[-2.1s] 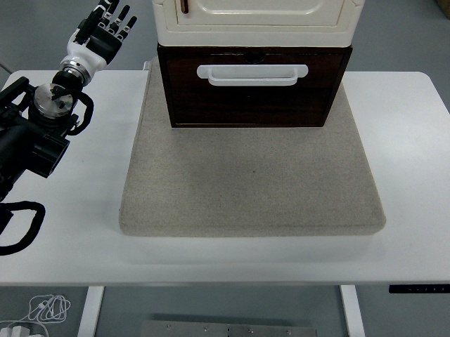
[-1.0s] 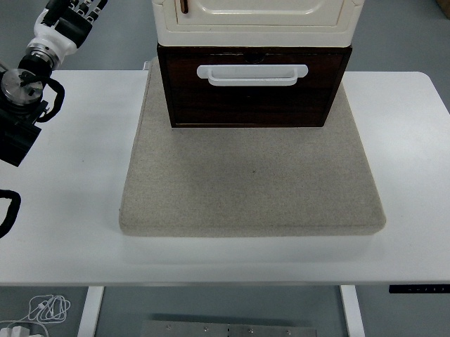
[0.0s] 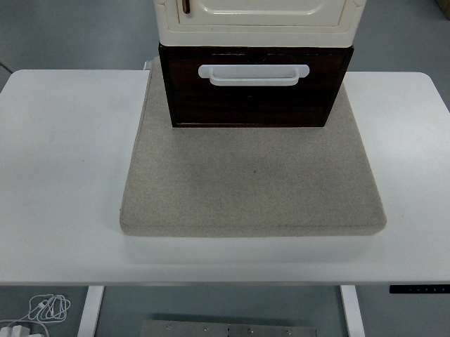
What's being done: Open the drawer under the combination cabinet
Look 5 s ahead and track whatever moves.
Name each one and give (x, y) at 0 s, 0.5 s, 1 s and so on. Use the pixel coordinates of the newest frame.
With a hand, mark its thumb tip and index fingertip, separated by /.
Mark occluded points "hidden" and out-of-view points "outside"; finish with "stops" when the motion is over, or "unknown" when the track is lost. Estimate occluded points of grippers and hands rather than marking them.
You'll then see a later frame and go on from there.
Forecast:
black and white robot hand: outside outside outside (299, 48)/(332, 13) (255, 103)/(297, 44) (233, 96)/(263, 47) (227, 94)/(255, 49) (232, 104)/(263, 61) (235, 107)/(266, 64) (235, 108)/(266, 65) (238, 111)/(268, 68)

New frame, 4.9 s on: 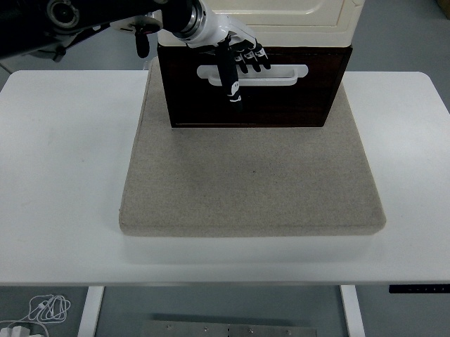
dark wooden drawer with white handle: (254, 73) (254, 73) (254, 73) (254, 73) (254, 74) (254, 77) (255, 79) stops
black and white robot hand: (238, 111)/(269, 68) (239, 112)/(268, 70) (245, 115)/(273, 74) (246, 118)/(273, 77) (245, 120)/(274, 79) (249, 120)/(281, 81) (253, 121)/(287, 83) (253, 120)/(287, 82) (251, 120)/(285, 82) (250, 124)/(284, 86) (251, 123)/(287, 86)

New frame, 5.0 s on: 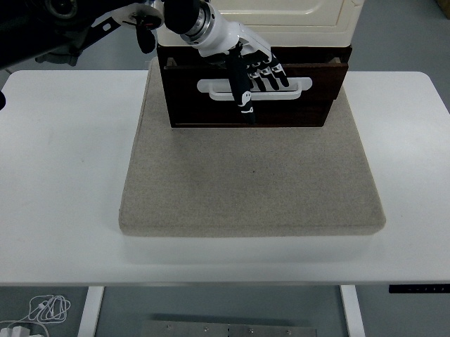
black and white robot hand: (251, 123)/(287, 86) (254, 125)/(290, 88) (246, 121)/(282, 84) (245, 124)/(280, 86) (244, 127)/(280, 90) (245, 129)/(281, 93) (247, 134)/(284, 97) stops

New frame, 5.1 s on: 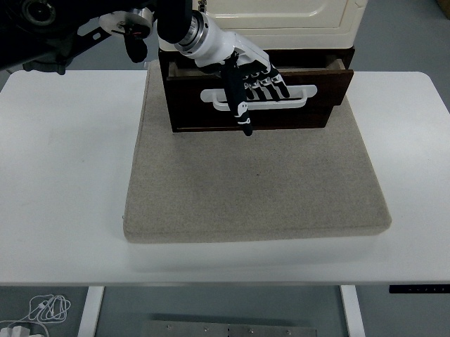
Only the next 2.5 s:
black and white robot hand: (248, 135)/(288, 97) (300, 75)/(346, 22) outside outside outside (66, 4)/(81, 0)

